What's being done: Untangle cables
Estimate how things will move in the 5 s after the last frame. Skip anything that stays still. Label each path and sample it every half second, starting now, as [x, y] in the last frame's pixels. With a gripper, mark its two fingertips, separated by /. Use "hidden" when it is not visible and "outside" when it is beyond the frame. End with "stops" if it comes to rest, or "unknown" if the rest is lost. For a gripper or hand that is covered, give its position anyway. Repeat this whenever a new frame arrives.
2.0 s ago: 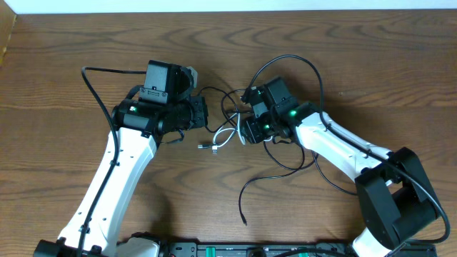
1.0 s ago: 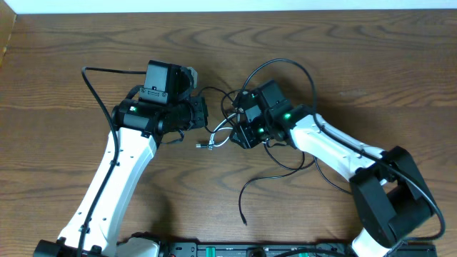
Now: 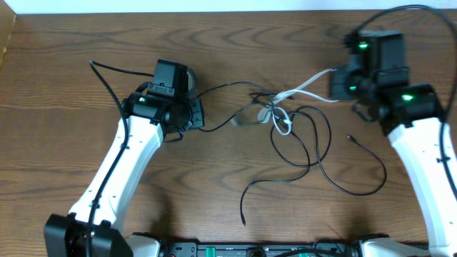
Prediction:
white cable: [294, 102] [339, 106] [371, 115] [358, 128] [325, 135] [317, 135] [313, 136] [313, 136] [311, 134] [341, 107] [341, 114]
black cable with slim plug: [254, 138] [244, 138] [233, 139] [231, 142] [241, 144] [242, 144] [243, 144] [243, 144] [243, 144] [262, 115] [272, 118]
black cable with wide USB plug: [314, 143] [309, 144] [302, 145] [295, 145] [294, 144] [294, 144] [294, 144] [294, 144] [294, 144] [309, 123] [304, 120]
robot's left gripper: [194, 118]/[195, 117] [159, 113]/[160, 113] [128, 113]/[129, 112] [145, 106]/[146, 106] [186, 116]/[187, 116] stops
robot's right gripper: [341, 74]/[341, 74] [443, 82]/[443, 82] outside outside [402, 77]/[420, 87] [299, 97]/[321, 94] [266, 118]/[283, 108] [263, 126]/[277, 116] [273, 122]/[273, 122] [320, 65]/[320, 65] [396, 37]/[396, 37]

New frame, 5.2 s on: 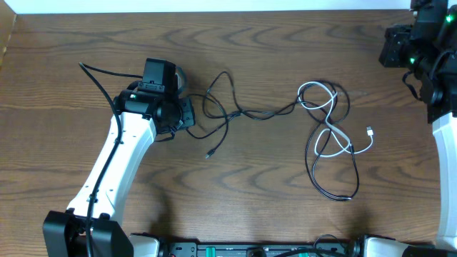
white cable: [332, 125] [333, 126] [333, 126] [333, 126] [332, 126] [333, 113] [349, 63] [368, 64] [394, 74] [401, 99] [394, 70]
black cable with slim plug: [273, 128] [273, 128] [273, 128] [273, 128] [272, 128] [271, 124] [270, 106] [280, 116] stops
black cable with wide USB plug: [297, 124] [297, 124] [297, 124] [297, 124] [296, 124] [294, 122] [297, 112] [310, 114] [316, 113] stops
robot's right gripper: [388, 31]/[388, 31] [353, 69]/[367, 67] [315, 90]/[333, 87] [318, 90]/[336, 84] [321, 93]/[331, 90] [331, 79]/[331, 79] outside outside outside outside [434, 7]/[434, 7]

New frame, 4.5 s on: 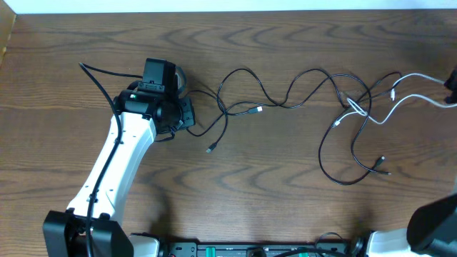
white cable: [401, 99] [394, 70] [383, 74] [370, 99] [356, 124] [356, 124] [356, 124] [356, 124] [355, 124] [357, 102] [382, 80]
robot's right gripper: outside [434, 7]/[434, 7] outside [450, 14]/[450, 14] [415, 28]/[422, 28] [386, 81]/[406, 87] [357, 90]/[375, 92] [351, 101]/[358, 101] [348, 109]/[357, 110] [348, 104]/[348, 104] outside

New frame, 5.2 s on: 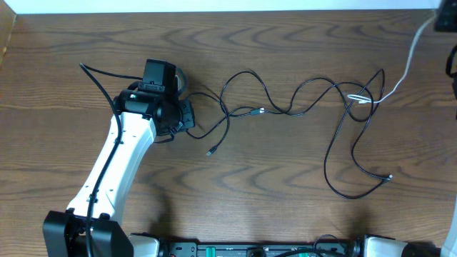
white cable: [398, 71] [413, 99] [426, 117] [432, 120] [427, 118] stops
black cable with slim plug: [284, 120] [284, 120] [284, 120] [284, 120] [284, 120] [284, 120] [284, 120] [284, 120] [284, 120] [275, 120] [245, 119]
black cable with wide USB plug: [318, 121] [318, 121] [318, 121] [318, 121] [318, 121] [318, 121] [318, 121] [318, 121] [318, 121] [313, 122] [293, 123]
robot's left gripper: [184, 121]/[186, 121] [185, 121]/[186, 121] [184, 122]/[186, 122] [184, 122]/[186, 122] [184, 122]/[186, 122] [185, 121]/[186, 120] [185, 121]/[186, 120] [185, 121]/[186, 120] [184, 121]/[186, 121] [170, 121]/[172, 121] [111, 113]/[112, 112]
robot's right gripper: outside outside outside outside [450, 71]/outside [342, 71]/[363, 70] [273, 103]/[294, 105] [256, 108]/[280, 124] [264, 101]/[276, 115] [288, 115]/[288, 115] [309, 114]/[318, 117]

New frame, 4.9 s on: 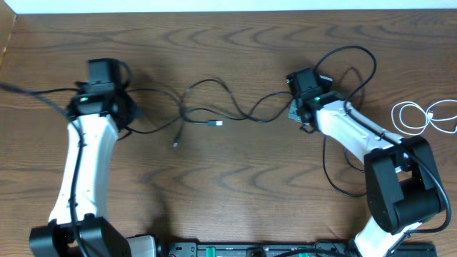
black cable with slim plug: [246, 119] [239, 119] [233, 119] [227, 119] [226, 120] [225, 120] [224, 120] [224, 120] [224, 119] [219, 115] [214, 111]
black cable with wide USB plug: [294, 123] [290, 122] [285, 122] [280, 121] [275, 121] [273, 122] [272, 123] [273, 124] [275, 124] [272, 121] [268, 117]
robot's left gripper: [118, 117]/[119, 116] [103, 104]/[106, 101] [103, 102]/[111, 94] [148, 112]/[168, 104] [158, 132]/[177, 125] [158, 132]/[177, 125] [173, 122]/[191, 114] [200, 124]/[216, 115] [206, 115]/[217, 109] [184, 77]/[185, 76] [127, 84]/[128, 83]
robot's right gripper: [304, 111]/[312, 114] [324, 120]/[338, 125] [325, 118]/[343, 122] [272, 110]/[290, 113] [259, 119]/[278, 117] [270, 122]/[276, 122] [278, 133]/[278, 133] [281, 139]/[281, 139] [281, 139]/[281, 139] [301, 145]/[301, 145] [306, 133]/[306, 133]

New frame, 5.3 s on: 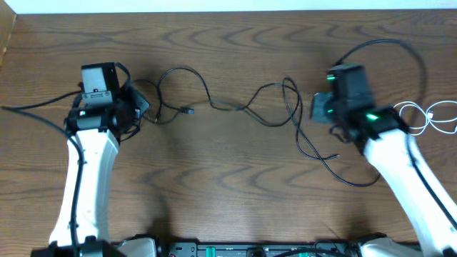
black cable with slim plug: [218, 116] [227, 121] [231, 125] [231, 126] stops
robot's left gripper: [136, 106]/[137, 105] [154, 125]/[155, 124] [169, 143]/[171, 143] [166, 152]/[167, 152] stops
robot's right gripper: [322, 102]/[322, 102] [307, 89]/[320, 88] [275, 89]/[293, 81] [233, 107]/[249, 93] [229, 118]/[243, 103] [245, 115]/[245, 115] [245, 129]/[259, 118] [249, 134]/[256, 128] [248, 105]/[261, 108] [235, 108]/[249, 116] [243, 110]/[252, 116]

